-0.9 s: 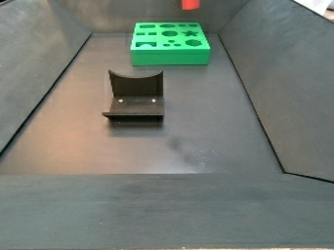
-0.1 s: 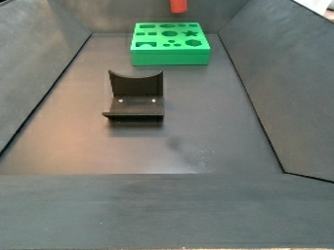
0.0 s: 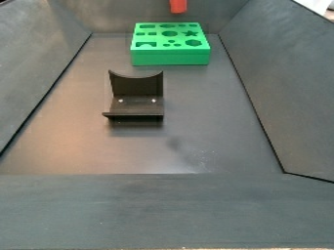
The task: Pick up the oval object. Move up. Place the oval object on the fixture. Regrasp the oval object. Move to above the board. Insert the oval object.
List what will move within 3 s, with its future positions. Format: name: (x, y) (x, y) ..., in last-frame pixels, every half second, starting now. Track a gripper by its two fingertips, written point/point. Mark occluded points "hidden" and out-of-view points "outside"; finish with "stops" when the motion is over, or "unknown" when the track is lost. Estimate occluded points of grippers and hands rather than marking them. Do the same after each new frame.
red oval peg: (178, 5) (170, 7) (164, 9) (166, 11) (166, 12) stops
gripper: outside outside outside outside outside outside outside/(171, 2)

